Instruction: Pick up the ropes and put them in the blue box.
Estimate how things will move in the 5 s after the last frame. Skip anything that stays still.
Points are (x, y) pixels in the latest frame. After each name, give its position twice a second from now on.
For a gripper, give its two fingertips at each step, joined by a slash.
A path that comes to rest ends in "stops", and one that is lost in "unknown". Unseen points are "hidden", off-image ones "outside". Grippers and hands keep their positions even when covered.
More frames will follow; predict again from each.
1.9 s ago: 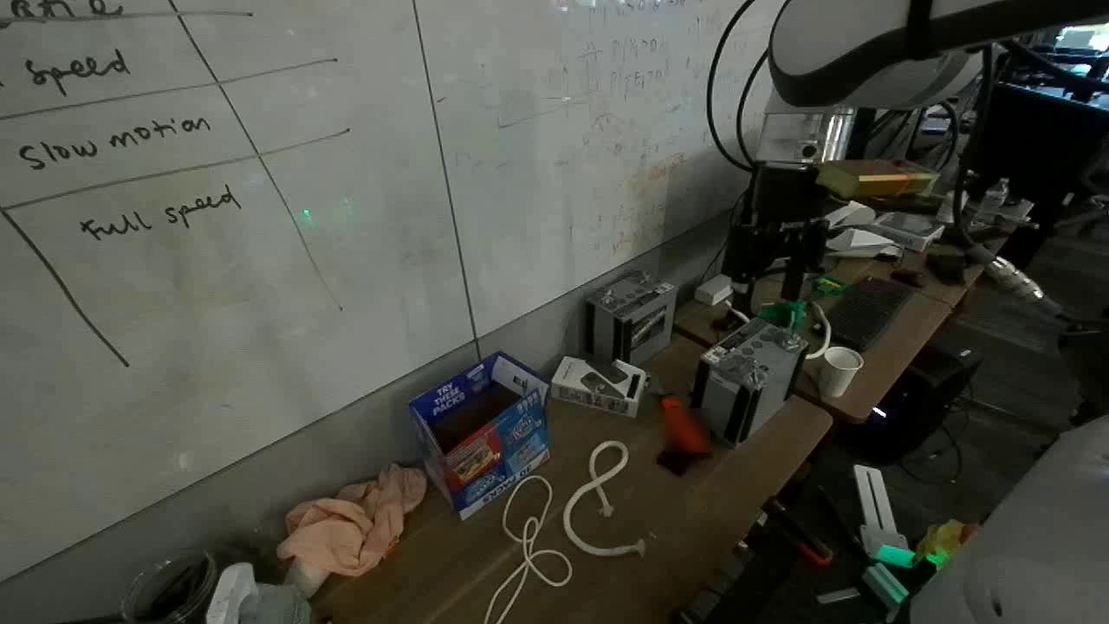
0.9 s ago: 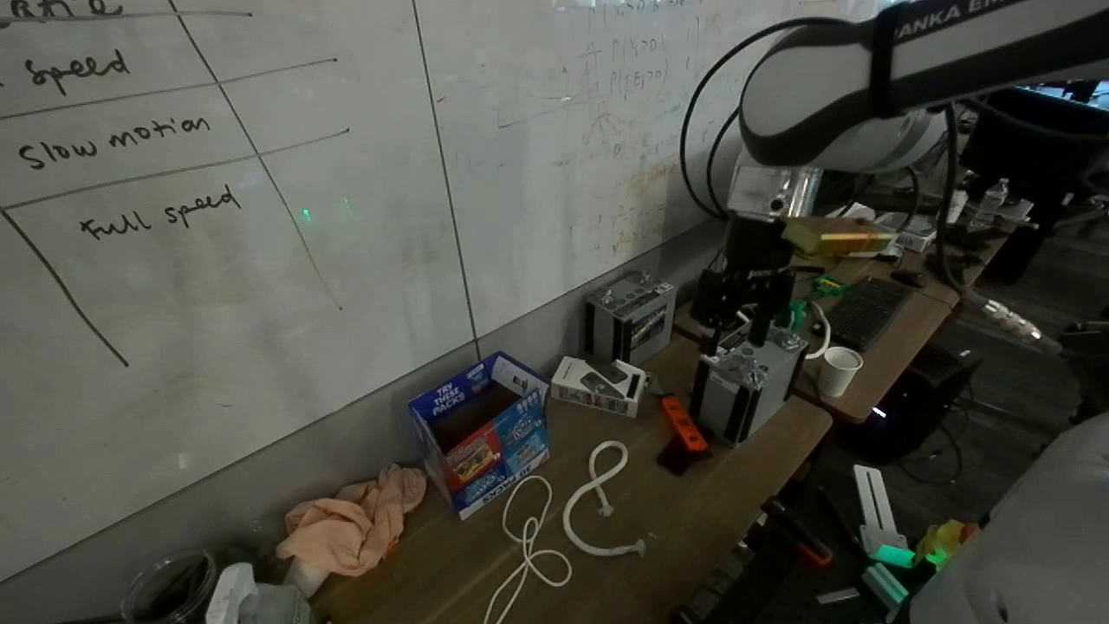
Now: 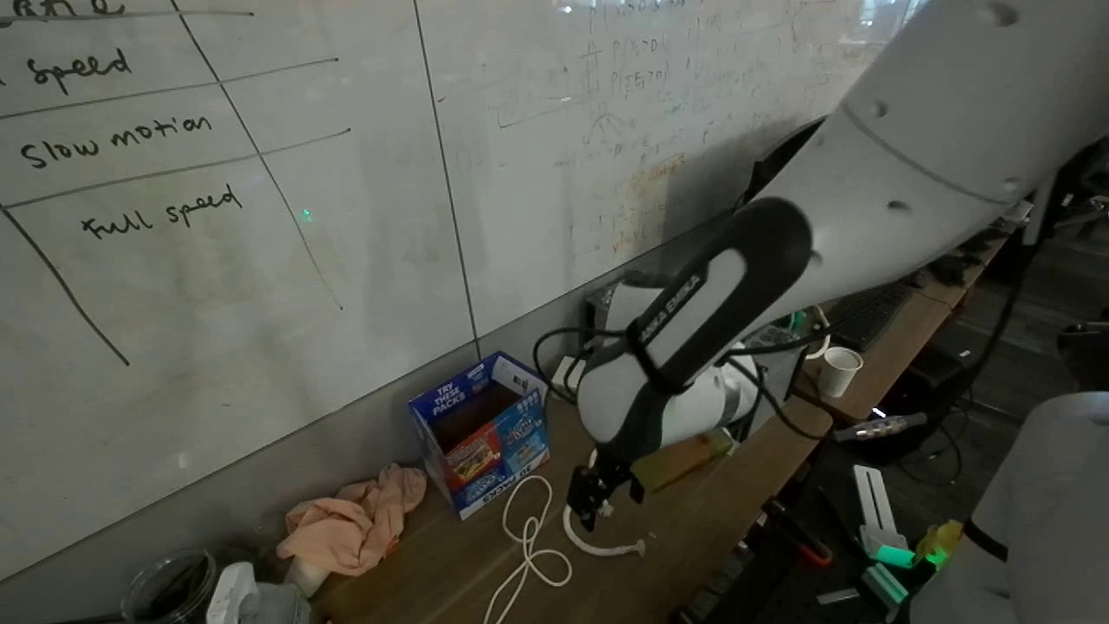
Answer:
thin white rope: (527, 553) (527, 553) (527, 553) (527, 553) (527, 553) (527, 553) (527, 553) (528, 554) (532, 554) (529, 539) (521, 506)
gripper: (633, 498)/(589, 525) (598, 537)/(555, 567) (566, 534)/(523, 558) (559, 543)/(516, 563) (552, 542)/(510, 560) (555, 538)/(516, 557) (553, 533)/(514, 552) (544, 539)/(523, 549) (543, 542)/(542, 542) (538, 517)/(536, 517) (511, 431)/(509, 432)

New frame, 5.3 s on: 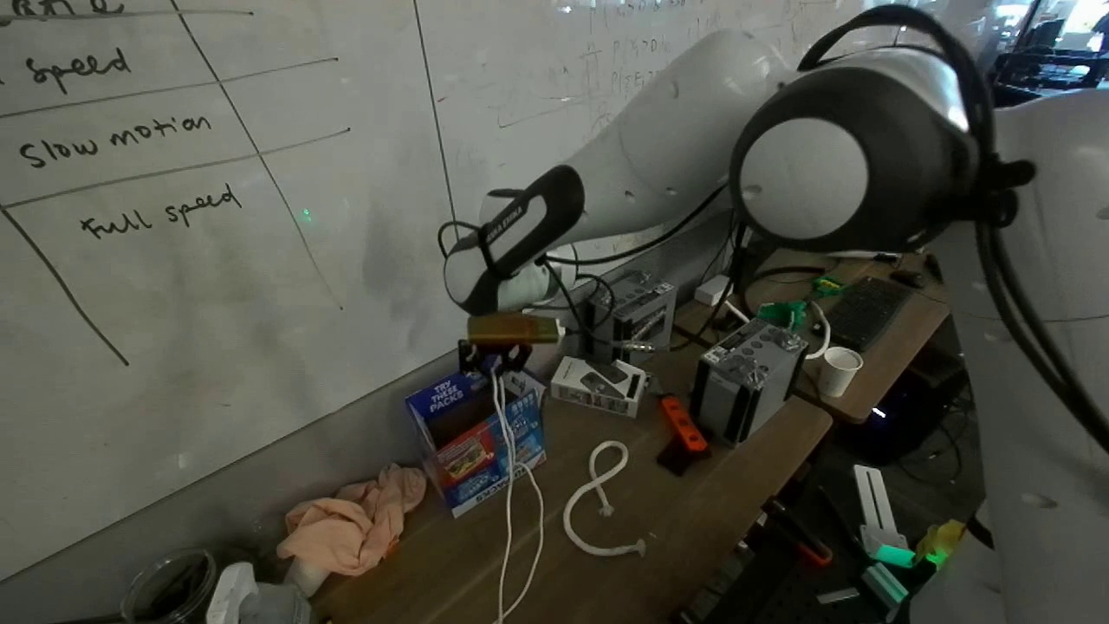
thin white rope: (516, 484) (493, 399) (470, 314) (471, 299) (470, 342) (472, 382) (481, 413) (493, 444) (504, 474) stops
gripper: (494, 383)/(493, 383) (459, 284)/(458, 283) (429, 147)/(427, 146) (424, 118)/(422, 118) (432, 191)/(431, 191) (448, 244)/(447, 244) (468, 290)/(467, 290) (479, 316)/(477, 316) (495, 327)/(466, 324) (521, 325)/(475, 327) (582, 330)/(531, 338)

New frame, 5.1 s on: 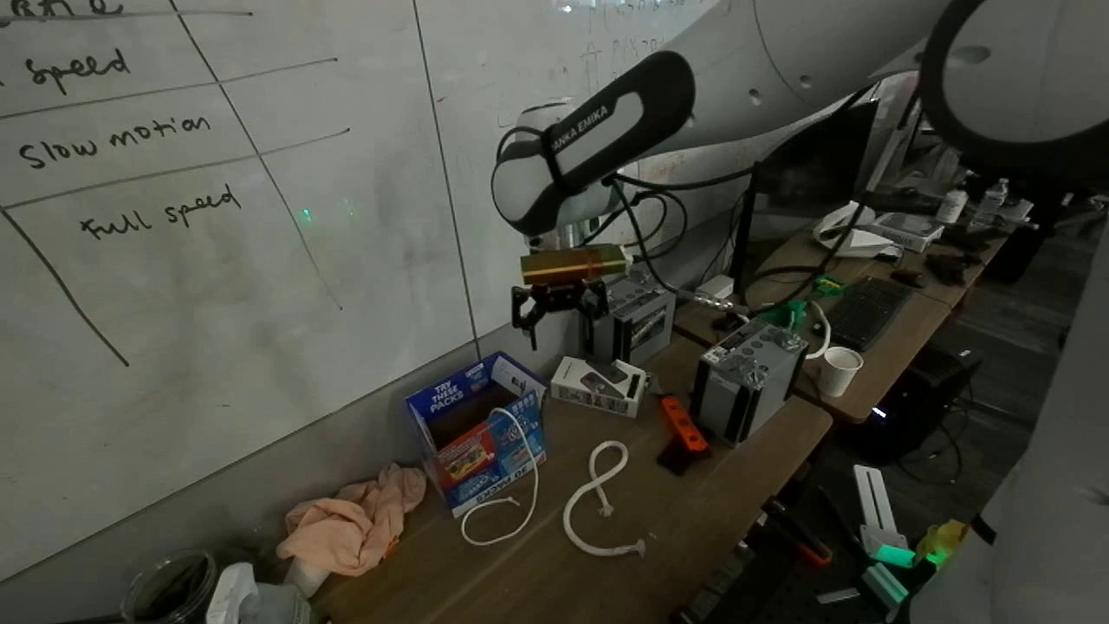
gripper: (590, 338)/(539, 347) (611, 424)/(562, 436) (588, 479)/(543, 492) (560, 499)/(518, 513) (555, 503)/(516, 516) (553, 498)/(515, 509) (547, 490)/(510, 499) (544, 484)/(507, 492) (537, 486)/(513, 491) (527, 488)/(524, 488) (519, 475)/(518, 475)

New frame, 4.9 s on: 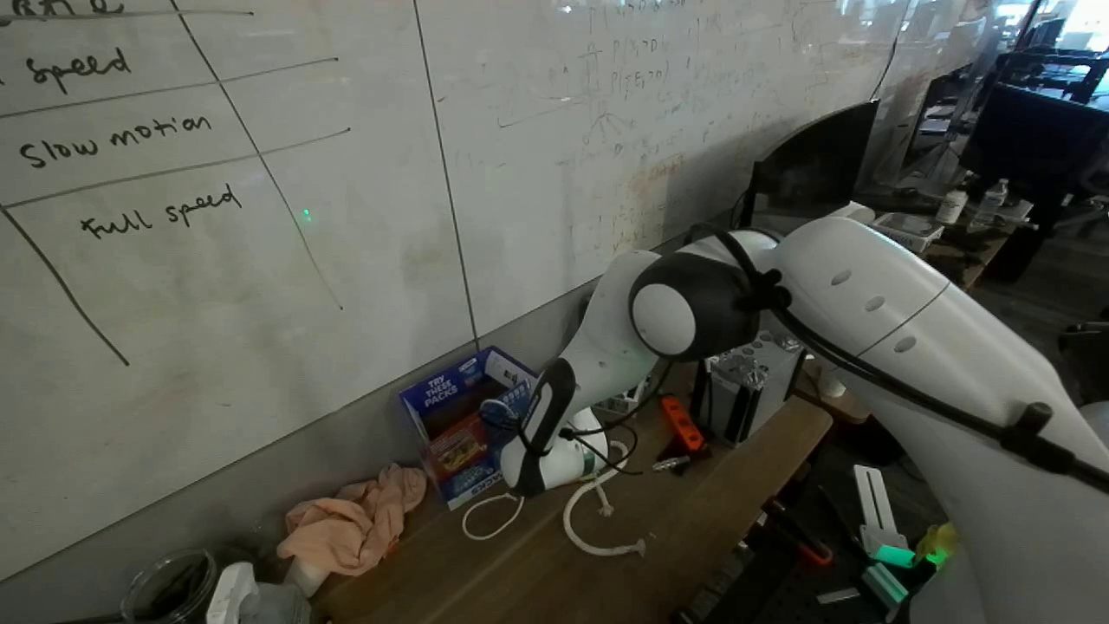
thin white rope: (501, 475) (490, 457) (478, 416) (460, 376) (455, 375) (450, 373) (447, 373) hidden hidden hidden hidden
gripper: (524, 484)/(523, 484) (499, 433)/(497, 434) (469, 368)/(467, 368) (447, 274)/(445, 274) (435, 241)/(433, 241) (442, 280)/(440, 280) (441, 305)/(439, 305) (471, 312)/(444, 314) (541, 309)/(494, 320) (597, 324)/(550, 337) (626, 384)/(580, 387)

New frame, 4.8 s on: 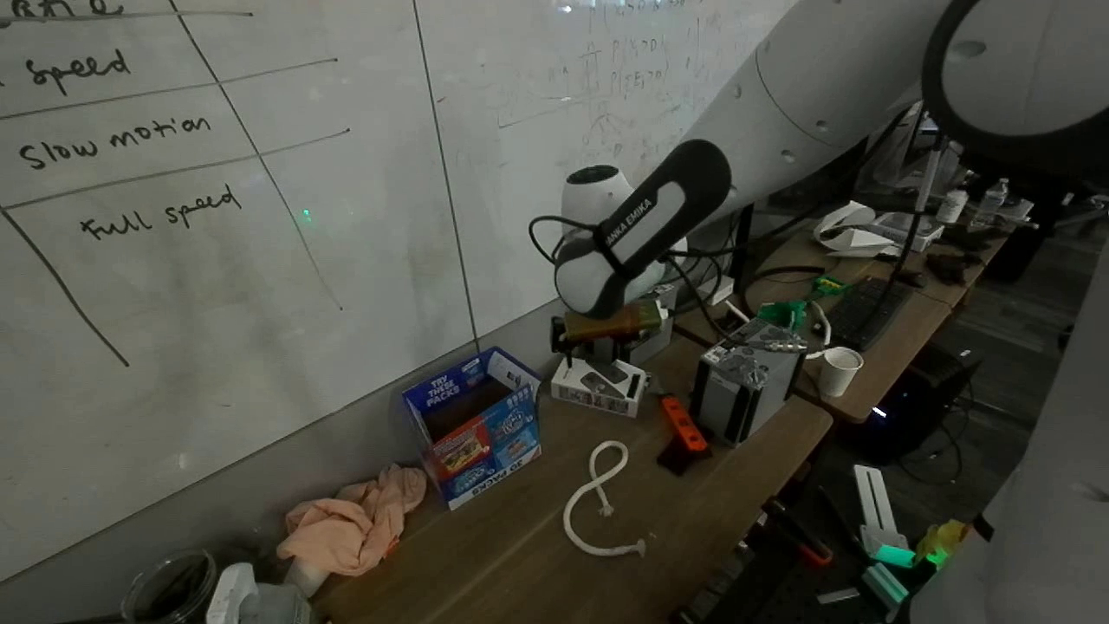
thick white rope: (600, 501) (600, 501) (600, 501) (600, 501) (600, 501) (600, 501) (600, 501) (602, 505) (602, 503) (584, 471) (532, 402)
gripper: (619, 355)/(572, 363) (631, 424)/(587, 423) (622, 467)/(580, 464) (618, 479)/(578, 475) (619, 479)/(580, 475) (618, 481)/(581, 476) (619, 480)/(581, 475) (604, 477)/(588, 475) (602, 476)/(596, 475) (581, 434)/(575, 434) (544, 375)/(538, 375)

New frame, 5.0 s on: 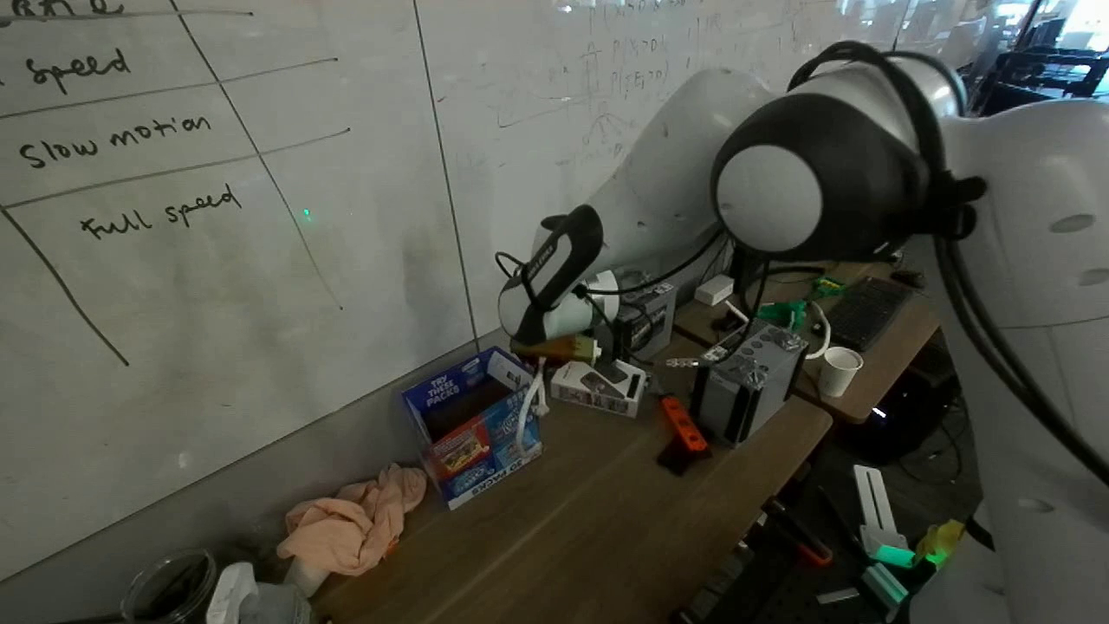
thick white rope: (532, 402) (485, 361) (442, 347) (429, 355) (442, 380) (447, 396) (449, 406) hidden hidden hidden hidden
gripper: (544, 375)/(538, 375) (502, 318)/(494, 316) (448, 274)/(441, 270) (452, 298)/(446, 295) (465, 338)/(460, 335) (470, 358)/(465, 355) (473, 370)/(465, 366) (483, 375)/(454, 361) (505, 346)/(459, 339) (548, 319)/(495, 323) (649, 280)/(597, 294)

